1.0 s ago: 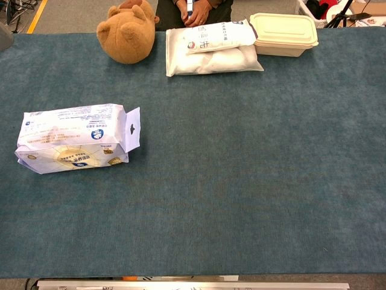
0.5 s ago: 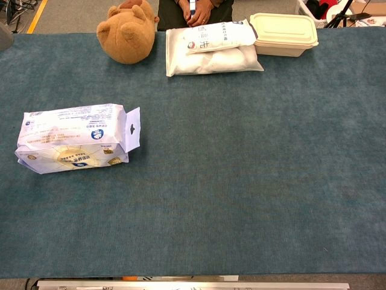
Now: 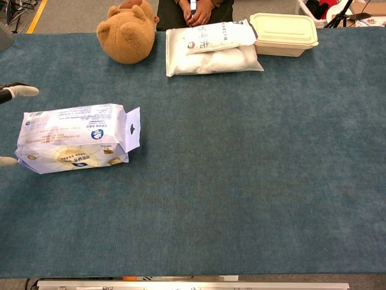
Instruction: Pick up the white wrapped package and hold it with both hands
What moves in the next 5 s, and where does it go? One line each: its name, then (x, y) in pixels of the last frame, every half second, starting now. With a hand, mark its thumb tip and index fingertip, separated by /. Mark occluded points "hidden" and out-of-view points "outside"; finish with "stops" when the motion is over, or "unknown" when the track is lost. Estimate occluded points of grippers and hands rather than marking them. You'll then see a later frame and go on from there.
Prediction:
white wrapped tissue package: (76, 138) (76, 138) (81, 140) (96, 128) (121, 109) (143, 98) (155, 94) (165, 92) (164, 90) (165, 90) (169, 86)
left robot hand: (17, 161)/(39, 92) (39, 164)/(59, 104) (57, 162)/(66, 114) (74, 150)/(77, 105) (93, 134)/(97, 84) (110, 124)/(116, 67) (122, 120)/(128, 62) (132, 119)/(138, 60) (132, 116)/(139, 57) (125, 114)/(134, 51) (105, 109)/(121, 37)
right robot hand: outside outside outside outside (337, 90)/(335, 0) (290, 91)/(276, 0) (253, 97)/(222, 0) (220, 106)/(185, 7) (210, 110)/(176, 26) (202, 106)/(170, 38) (207, 102)/(177, 40)

